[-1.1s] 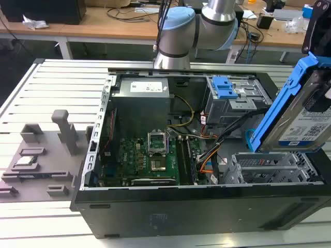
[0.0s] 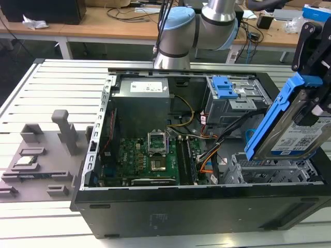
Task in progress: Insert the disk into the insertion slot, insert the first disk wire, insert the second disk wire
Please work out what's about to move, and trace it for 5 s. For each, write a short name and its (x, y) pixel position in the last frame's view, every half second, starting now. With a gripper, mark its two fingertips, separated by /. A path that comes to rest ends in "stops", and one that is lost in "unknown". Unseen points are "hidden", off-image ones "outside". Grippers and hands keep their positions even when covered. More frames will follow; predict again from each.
hard disk in blue caddy: (301, 120) (299, 123) (297, 125) (295, 127) (293, 129) (291, 132) (289, 134) (289, 135) (288, 136) (287, 137) (285, 139)
black two-finger gripper: (303, 124)/(299, 118) (300, 126)/(296, 120) (297, 129)/(294, 123) (294, 131)/(291, 125) (291, 133)/(289, 128) (290, 135)/(287, 130) (288, 137)/(285, 132) (287, 139)/(285, 133) (287, 139)/(284, 134) (285, 141)/(283, 135) (284, 143)/(281, 138)

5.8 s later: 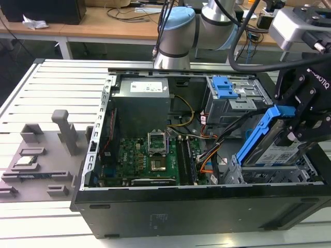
hard disk in blue caddy: (283, 142) (282, 143) (280, 145) (280, 145) (265, 163) (258, 172) (255, 176) stops
black two-finger gripper: (282, 145)/(279, 139) (280, 147)/(278, 141) (279, 148)/(277, 143) (279, 149)/(276, 143) (280, 150)/(271, 132) (276, 146)/(272, 139) (274, 144)/(273, 141) (274, 144)/(273, 141) (274, 144)/(273, 141) (276, 144)/(275, 142) (278, 144)/(277, 142)

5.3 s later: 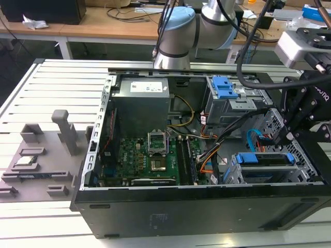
black two-finger gripper: (279, 145)/(278, 142) (282, 141)/(281, 138) (279, 138)/(278, 135) (277, 136)/(276, 134) (276, 137)/(275, 133) (276, 141)/(273, 134) (274, 145)/(271, 136) (273, 146)/(270, 139) (273, 147)/(271, 141) (273, 148)/(272, 144) (274, 149)/(273, 146)

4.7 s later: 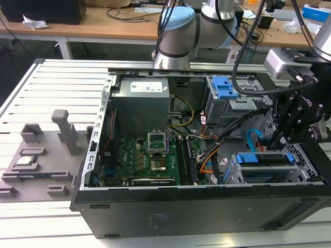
black power plug with multicolored wires: (268, 143) (269, 145) (271, 146) (273, 148) (274, 149) stops
black two-finger gripper: (274, 148)/(272, 145) (275, 150)/(273, 146) (276, 152)/(274, 148) (277, 153)/(275, 150) (278, 155)/(276, 151) stops

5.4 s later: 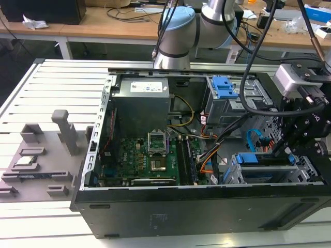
black two-finger gripper: (279, 157)/(277, 153) (279, 157)/(277, 153) (282, 155)/(280, 148) (286, 150)/(283, 141) (289, 140)/(286, 133) (290, 138)/(287, 131) (289, 139)/(286, 131) (282, 141)/(280, 134) (276, 142)/(274, 136) (269, 144)/(267, 139) (262, 146)/(261, 142)

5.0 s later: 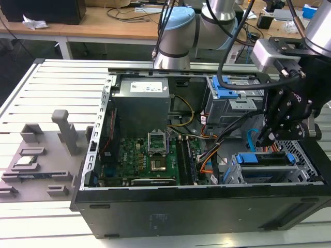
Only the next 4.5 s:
black two-finger gripper: (262, 146)/(261, 142) (262, 146)/(261, 142) (265, 146)/(264, 142) (267, 149)/(266, 145) (267, 151)/(266, 147) (267, 153)/(266, 149) (267, 154)/(265, 150) (266, 154)/(265, 151) stops

